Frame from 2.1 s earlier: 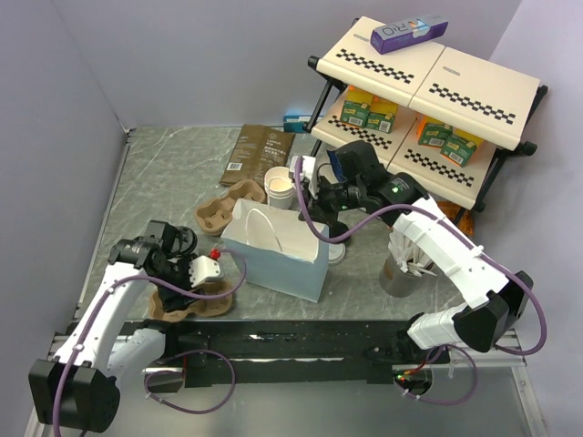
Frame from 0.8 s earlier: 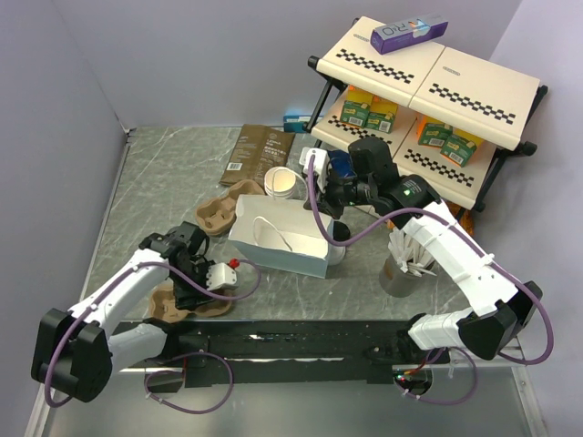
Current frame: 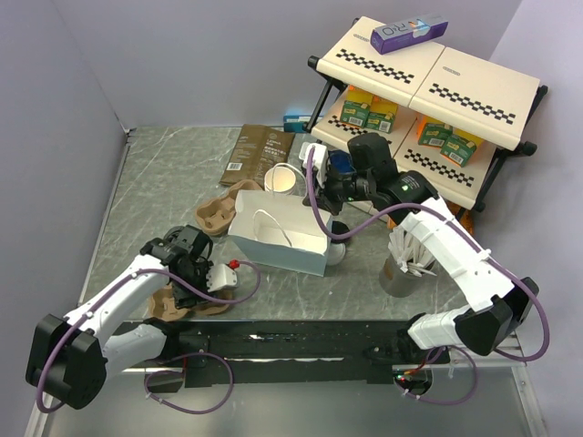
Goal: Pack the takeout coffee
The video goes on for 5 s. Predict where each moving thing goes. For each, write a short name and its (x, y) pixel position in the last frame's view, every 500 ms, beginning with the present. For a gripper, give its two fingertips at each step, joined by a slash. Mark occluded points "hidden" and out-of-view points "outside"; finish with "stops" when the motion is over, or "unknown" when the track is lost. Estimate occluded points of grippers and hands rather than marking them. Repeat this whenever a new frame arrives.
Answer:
light blue paper bag: (280, 233) (280, 232) (282, 230) (293, 225) (290, 232) (289, 233) (290, 234) stops
brown pulp cup carrier: (189, 300) (189, 300) (194, 290) (220, 242) (235, 190) (259, 175) (273, 183) (280, 198) (284, 204) stops
robot's left gripper: (189, 289)/(191, 307) (189, 291)/(190, 304) (189, 293)/(190, 303) (214, 235)/(218, 248) (224, 189)/(229, 203) (248, 162)/(253, 175) (262, 181)/(266, 194) (271, 199)/(272, 212) (276, 203)/(277, 215) stops
robot's right gripper: (303, 201)/(303, 201) (303, 200)/(303, 200) (306, 199)/(306, 199) (316, 197)/(316, 197) (313, 200)/(313, 200) (312, 199)/(312, 199) (310, 200)/(310, 200) (309, 199)/(309, 199) (311, 206)/(311, 206) stops

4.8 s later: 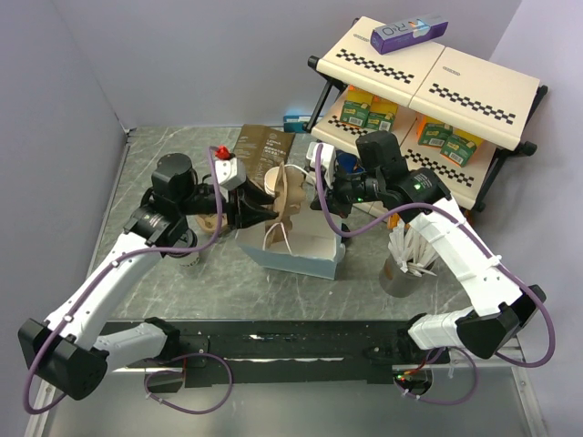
light blue paper bag: (291, 238) (291, 237) (291, 237) (292, 235) (294, 232) (293, 235) (292, 239) (291, 243) (289, 244) (287, 245) (285, 248)
brown pulp cup carrier: (285, 204) (285, 207) (286, 209) (287, 217) (293, 246) (292, 241) (291, 241) (291, 242) hidden hidden hidden
robot's left gripper: (276, 203)/(278, 214) (275, 202)/(276, 213) (275, 210)/(275, 221) (282, 213)/(282, 225) (291, 236)/(288, 249) (288, 228)/(286, 240) (288, 234)/(286, 245) stops
robot's right gripper: (311, 205)/(311, 205) (314, 210)/(314, 210) (313, 205)/(313, 205) (313, 201)/(313, 201) (314, 198)/(314, 198) (312, 207)/(312, 207) (313, 214)/(313, 214) (313, 221)/(313, 221) (308, 223)/(308, 223) (308, 229)/(308, 229) (307, 231)/(307, 231)

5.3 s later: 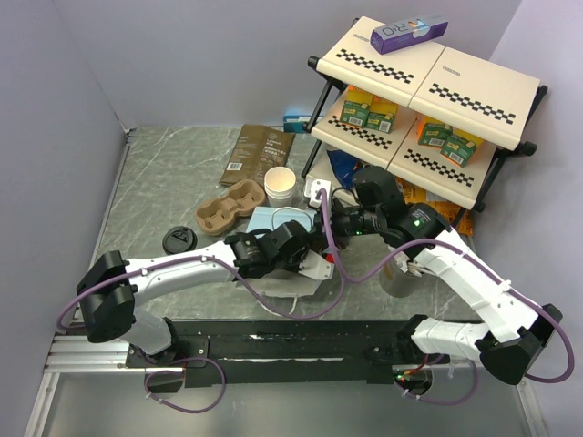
robot's left gripper: (289, 240)/(287, 250) (286, 242)/(285, 252) (286, 245)/(286, 256) (287, 239)/(287, 250) (289, 238)/(289, 248) (288, 241)/(287, 251) (287, 237)/(286, 247) (289, 235)/(288, 244) (288, 232)/(288, 254) (285, 238)/(286, 263) (288, 246)/(290, 271)

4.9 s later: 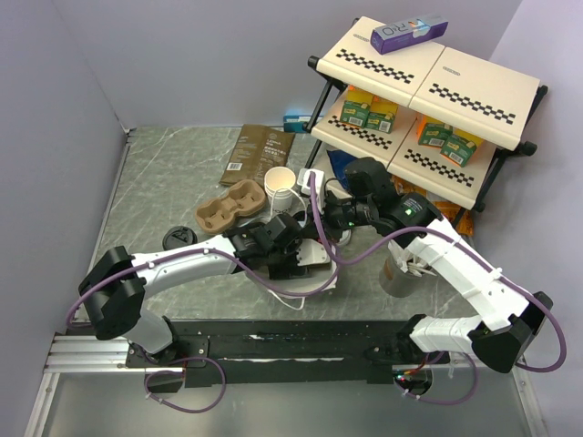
light blue paper bag: (292, 252) (286, 250) (286, 244) (288, 242) (287, 241) (287, 241) (287, 241) (287, 241) (278, 210) (287, 185) (282, 189)
robot's left gripper: (286, 244)/(288, 269) (293, 249)/(294, 277) (300, 260)/(300, 260) (303, 196)/(305, 228) (263, 183)/(266, 226) (274, 226)/(272, 247) (270, 197)/(270, 230) (278, 187)/(283, 206) (275, 175)/(275, 175) (275, 148)/(275, 148) (276, 147)/(276, 147)
robot's right gripper: (301, 231)/(301, 231) (301, 222)/(301, 222) (304, 217)/(304, 217) (309, 208)/(309, 208) (307, 212)/(309, 209) (308, 214)/(310, 211) (303, 195)/(308, 186) (303, 188)/(303, 186) (302, 156)/(302, 156) (297, 116)/(297, 116) (297, 113)/(297, 113)

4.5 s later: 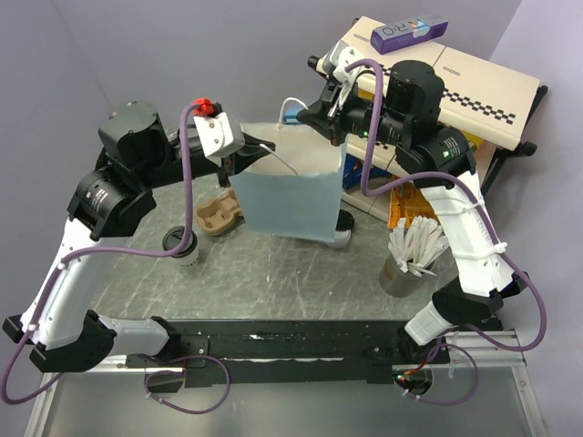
light blue paper bag: (288, 182) (282, 189) (276, 196) (280, 198) (280, 198) (277, 216) (273, 227) (271, 227) (271, 227) (271, 227) (272, 234)
robot's left gripper: (275, 147)/(275, 147) (276, 147)/(276, 147) (276, 151)/(276, 151) (276, 155)/(276, 155) (276, 155)/(276, 155) (264, 182)/(270, 225) (231, 137)/(254, 179) (204, 153)/(234, 177) (179, 151)/(212, 168) (180, 153)/(213, 170) (183, 159)/(214, 176)
robot's right gripper: (297, 114)/(297, 114) (297, 113)/(297, 113) (296, 115)/(296, 115) (295, 118)/(295, 118) (294, 119)/(294, 119) (292, 179)/(306, 148) (300, 179)/(315, 147) (295, 183)/(306, 155) (298, 190)/(302, 174) (296, 192)/(297, 189) (293, 197)/(293, 197)

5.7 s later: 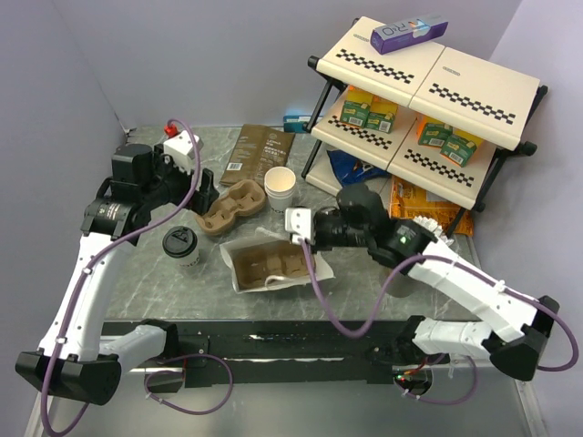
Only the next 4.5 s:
light blue paper bag: (275, 261) (277, 284) (277, 277) (277, 261) (275, 238) stops
brown pulp cup carrier: (272, 264) (270, 275) (271, 271) (274, 262) (277, 253) stops
robot's left gripper: (189, 177)/(218, 193) (193, 190)/(221, 207) (189, 203)/(215, 224) (197, 178)/(219, 211) (182, 202)/(207, 225) (165, 231)/(193, 247) (161, 231)/(189, 244) (165, 232)/(193, 244) stops
robot's right gripper: (291, 232)/(291, 232) (295, 254)/(295, 254) (296, 255)/(296, 255) (293, 220)/(293, 220) (295, 226)/(300, 211) stops

